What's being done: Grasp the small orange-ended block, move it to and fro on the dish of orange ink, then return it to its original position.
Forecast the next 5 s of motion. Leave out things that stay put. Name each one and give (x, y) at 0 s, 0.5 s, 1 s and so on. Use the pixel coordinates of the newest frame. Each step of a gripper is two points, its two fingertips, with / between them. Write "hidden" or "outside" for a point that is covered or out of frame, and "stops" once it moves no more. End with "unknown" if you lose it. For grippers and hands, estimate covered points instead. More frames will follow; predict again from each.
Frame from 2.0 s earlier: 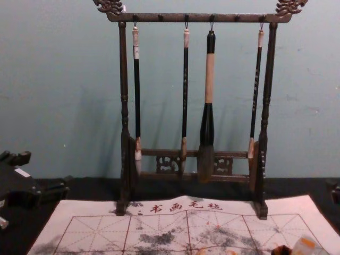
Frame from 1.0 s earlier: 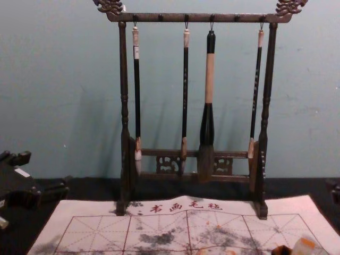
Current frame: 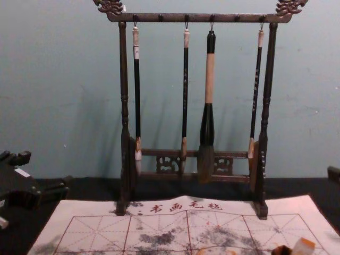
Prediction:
robot's right gripper: (333, 170)/outside outside (337, 254)/outside outside/(333, 223) outside/(322, 221) outside/(315, 218) outside/(313, 220) outside/(312, 221) outside/(313, 220) (299, 249)/(308, 226) (306, 240)/(308, 235)

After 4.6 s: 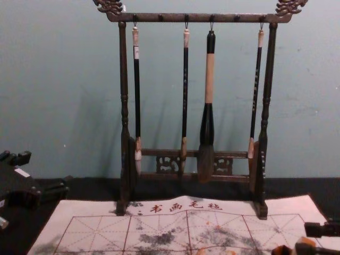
small orange-ended block: (299, 253) (300, 252) (301, 251) (302, 249) (305, 245) (309, 235) (301, 208) (271, 206) (246, 226) (225, 249) (215, 254)
robot's right gripper: (300, 247)/(308, 228) (306, 240)/(308, 235) (306, 240)/(308, 235) (307, 238)/(309, 233) (310, 232)/(311, 226) (317, 222)/(319, 217) (312, 191)/(314, 186) (277, 188)/(279, 183) (245, 214)/(246, 208) (227, 242)/(228, 235) (215, 250)/(216, 243)

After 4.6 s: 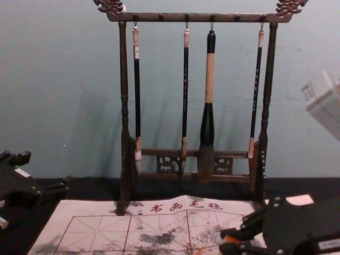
small orange-ended block: (221, 254) (213, 253) (206, 253) (197, 253) (206, 249) (221, 252) (218, 254) (216, 254) (217, 254) (218, 253) (209, 253)
robot's right gripper: (224, 246)/(225, 239) (212, 252)/(213, 245) outside/(202, 249) (195, 248)/(196, 241) (208, 238)/(209, 231) (220, 249)/(220, 241) outside/(216, 254) outside/(203, 249) (203, 245)/(204, 239) (217, 245)/(217, 239) outside/(216, 252)

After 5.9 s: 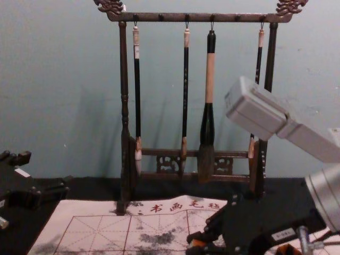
small orange-ended block: (192, 253) (194, 251) (208, 251) (221, 254) (208, 254) (201, 254) (203, 253) (212, 253) (216, 251) (220, 249) (266, 219)
robot's right gripper: (191, 251)/(192, 244) (195, 242)/(196, 235) (212, 241)/(213, 235) outside/(216, 249) outside outside/(195, 249) (201, 246)/(202, 239) (217, 252)/(218, 245) (220, 254)/(219, 246) (225, 238)/(225, 231) (273, 205)/(273, 198)

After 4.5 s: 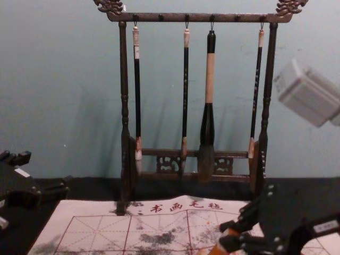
small orange-ended block: (220, 249) (266, 219) (291, 222) (306, 232) (304, 239) (302, 247) (301, 252) stops
robot's right gripper: (225, 238)/(225, 231) (273, 205)/(273, 198) (306, 206)/(307, 200) (314, 222)/(314, 215) (313, 235)/(313, 228) (310, 240)/(310, 234) (304, 248)/(304, 241) (301, 253)/(301, 246) (298, 252)/(298, 245) (299, 252)/(298, 245) outside/(297, 241)

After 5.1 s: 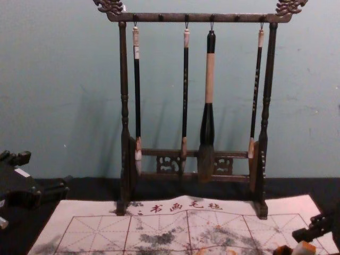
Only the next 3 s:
robot's right gripper: outside/(297, 239) outside/(296, 228) (293, 254)/(297, 207) (308, 196)/(326, 162) (339, 241)/outside outside outside

